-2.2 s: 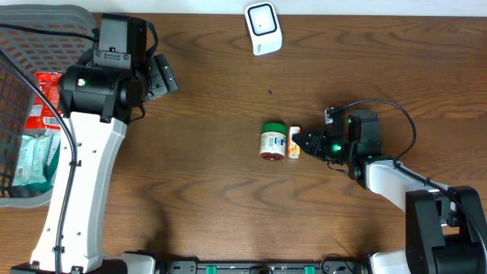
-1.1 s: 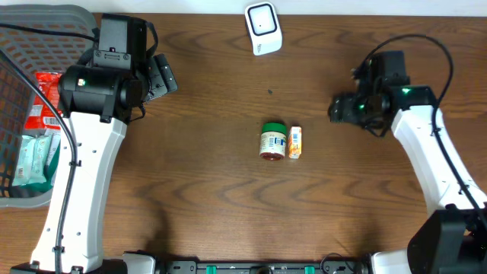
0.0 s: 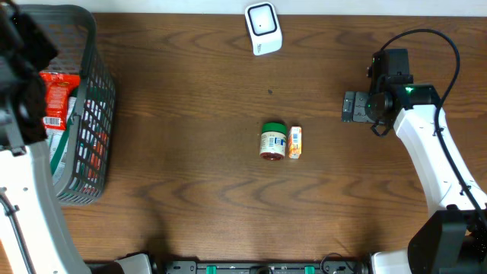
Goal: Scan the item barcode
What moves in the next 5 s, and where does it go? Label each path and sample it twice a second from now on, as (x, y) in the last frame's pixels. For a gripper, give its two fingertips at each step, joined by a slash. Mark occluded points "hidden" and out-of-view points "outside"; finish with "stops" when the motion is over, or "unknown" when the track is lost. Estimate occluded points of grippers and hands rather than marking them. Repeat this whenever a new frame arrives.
red snack bag: (51, 101) (51, 101) (51, 101) (51, 101) (51, 101) (50, 101) (50, 101) (52, 102) (50, 100) (64, 105) (73, 105)
robot's left gripper: outside/(20, 32) outside/(14, 61) (13, 97)/(54, 86) (44, 106)/(69, 100) (48, 107)/(73, 101) (60, 104)/(61, 103) (44, 99)/(61, 94) (47, 106)/(77, 99) (55, 101)/(57, 101) (0, 54)/(2, 53) outside

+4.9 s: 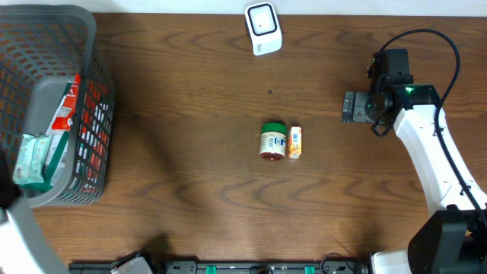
red snack bag: (73, 105) (73, 105) (73, 105) (72, 105) (72, 106) (63, 93) (67, 83) (126, 96) (185, 108) (223, 118) (233, 121)
robot's left gripper: outside outside/(18, 42) (45, 103)/(78, 86) (58, 107)/(89, 94) (64, 111)/(96, 100) (72, 111)/(84, 108) (35, 74)/(48, 70) (46, 70)/(62, 63) (176, 106)/(188, 103) (210, 125)/(235, 121) (224, 105)/(227, 105)

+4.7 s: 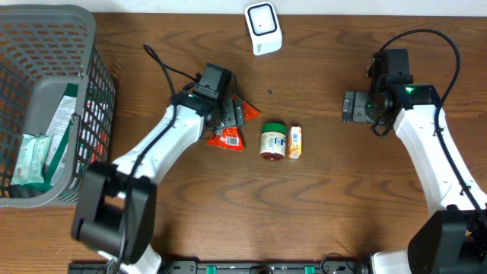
red snack bag: (233, 120) (233, 121) (237, 126) (237, 127) (237, 125) (234, 123) (236, 124) (240, 124) (245, 124) stops
robot's left gripper: (206, 121)/(237, 116) (225, 112)/(229, 112) (234, 137)/(238, 137) (237, 120)/(247, 120) (237, 123)/(252, 124) (220, 107)/(221, 107) (215, 119)/(216, 119) (218, 122)/(228, 123) (127, 60)/(164, 51) outside/(34, 95) (30, 162)/(65, 144)

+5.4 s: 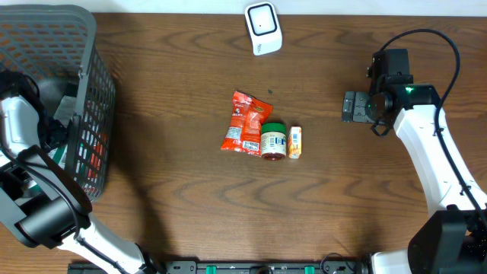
light teal packet: (32, 160) (32, 160) (32, 160) hidden hidden hidden (72, 100) (184, 136) (201, 142) (204, 143) (206, 143)
robot's left gripper: (25, 163)/(58, 147) (23, 163)/(53, 148) (30, 162)/(53, 151) (32, 155)/(43, 150) (21, 143)/(23, 142) outside (98, 100)/(100, 99) (193, 127)/(194, 126) (201, 137)/(223, 133) (213, 122)/(217, 122) (216, 133)/(219, 133)

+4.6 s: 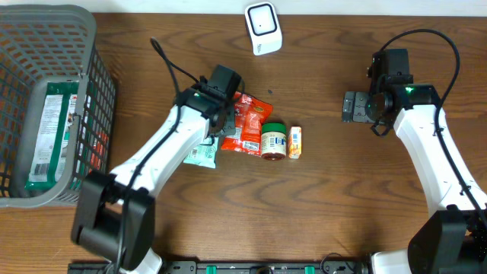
green and white flat package: (65, 136) (65, 136) (65, 136) (65, 136) (65, 136) (65, 136) (65, 136) (61, 137) (44, 139) (38, 140) (38, 140)
gray plastic basket: (50, 105) (50, 105) (50, 105) (50, 105) (50, 105) (50, 105) (50, 105) (48, 105) (35, 107) (31, 108) (32, 109)
robot's left gripper: (213, 127)/(217, 127) (216, 135)/(220, 135) (195, 121)/(208, 120) (203, 154)/(206, 154) (197, 141)/(213, 140) (195, 146)/(206, 145) (198, 138)/(209, 137) (131, 96)/(154, 87) (55, 108)/(75, 89) (21, 85)/(44, 68) outside/(16, 89)

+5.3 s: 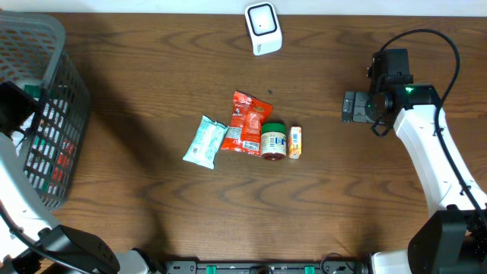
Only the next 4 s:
robot's left gripper: (12, 115)/(28, 98) (9, 101)/(24, 82) outside (20, 158)/(25, 145) (40, 157)/(47, 145) (14, 143)/(33, 124) (33, 161)/(54, 144) (18, 143)/(44, 127) (38, 144)/(65, 131)

